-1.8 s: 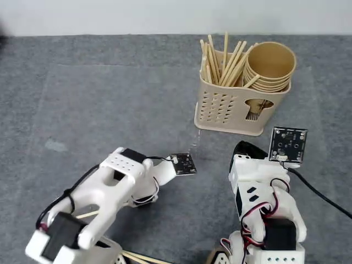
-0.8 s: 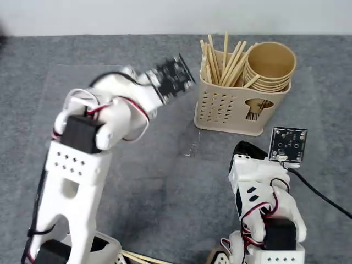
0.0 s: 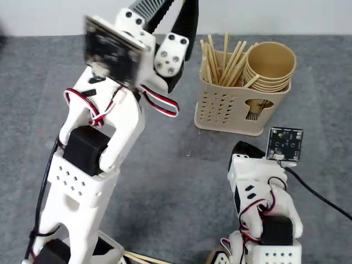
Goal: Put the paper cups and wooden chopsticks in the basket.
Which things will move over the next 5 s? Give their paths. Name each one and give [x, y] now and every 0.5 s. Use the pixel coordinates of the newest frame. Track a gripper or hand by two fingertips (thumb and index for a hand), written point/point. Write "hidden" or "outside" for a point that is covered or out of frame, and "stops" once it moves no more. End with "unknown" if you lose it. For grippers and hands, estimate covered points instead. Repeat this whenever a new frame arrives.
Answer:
left gripper: [180, 0]/[189, 0] [211, 0]/[218, 0] [211, 16]/[229, 23] [175, 70]/[193, 78] [152, 134]/[165, 143] [143, 173]/[147, 188] [136, 216]/[137, 229] [140, 225]/[140, 238] [147, 235]/[145, 247] [148, 240]/[146, 251] [148, 241]/[146, 252]

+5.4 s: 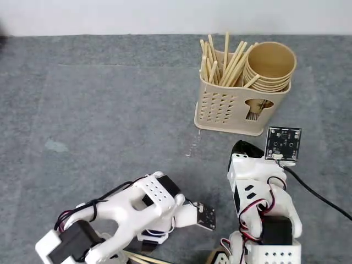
left gripper: [149, 242]/[146, 254] [147, 249]/[144, 259] [146, 246]/[144, 253] [144, 235]/[143, 240] [141, 218]/[141, 223] [137, 201]/[139, 205] [117, 179]/[121, 181] [100, 177]/[105, 178] [91, 182]/[96, 183] [89, 186]/[94, 187] [89, 191]/[94, 191]

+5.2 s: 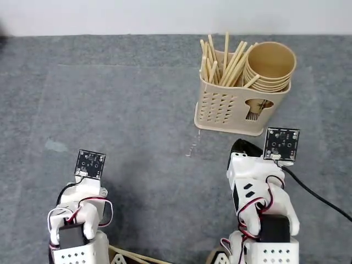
wooden chopstick: [142, 257] [146, 253] [151, 234] [156, 204] [162, 173] [163, 162] [163, 162] [163, 162] [164, 163] [164, 163] [170, 127]
wooden chopstick: [139, 260] [139, 255] [142, 238] [153, 208] [164, 177] [168, 169] [165, 180] [162, 192] [159, 204] [156, 216] [154, 226]
right gripper: [235, 143]/[240, 139] [235, 143]/[240, 139] [235, 143]/[240, 139] [224, 146]/[229, 143] [214, 150]/[218, 146] [186, 158]/[191, 152] [160, 164]/[167, 153] [150, 165]/[156, 156] [150, 162]/[154, 156] [153, 158]/[156, 155] [167, 128]/[171, 125]
human hand: outside [122, 263]/[131, 239] [112, 254]/[123, 236] outside outside outside outside outside outside outside outside

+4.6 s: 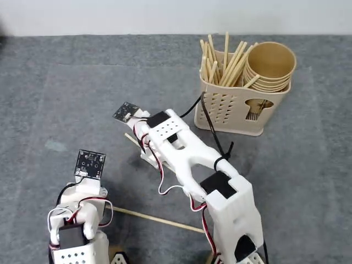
wooden chopstick: [164, 163] [172, 118] [181, 69] hidden hidden hidden [217, 64] stops
wooden chopstick: [155, 219] [154, 227] [152, 234] stops
right gripper: [153, 157]/[156, 155] [171, 121]/[174, 118] [187, 80]/[192, 78] [209, 17]/[214, 15] [215, 14]/[220, 11] [215, 26]/[222, 22] [216, 37]/[223, 33] [194, 114]/[200, 108] [177, 183]/[182, 176] [177, 222]/[180, 213] [176, 245]/[179, 237]

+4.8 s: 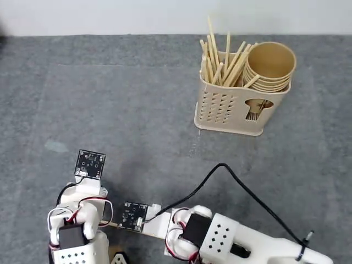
wooden chopstick: [152, 234] [152, 234] [166, 215] [190, 174] [206, 125] [222, 76] [223, 79] [225, 82] stops
right gripper: [177, 245]/[179, 235] [176, 244]/[178, 239] [185, 226]/[187, 222] [200, 177]/[204, 175] [208, 108]/[213, 106] [216, 39]/[223, 38] [223, 50]/[230, 49] [230, 61]/[237, 60] [232, 85]/[239, 83] [231, 117]/[237, 115] [229, 150]/[235, 147]

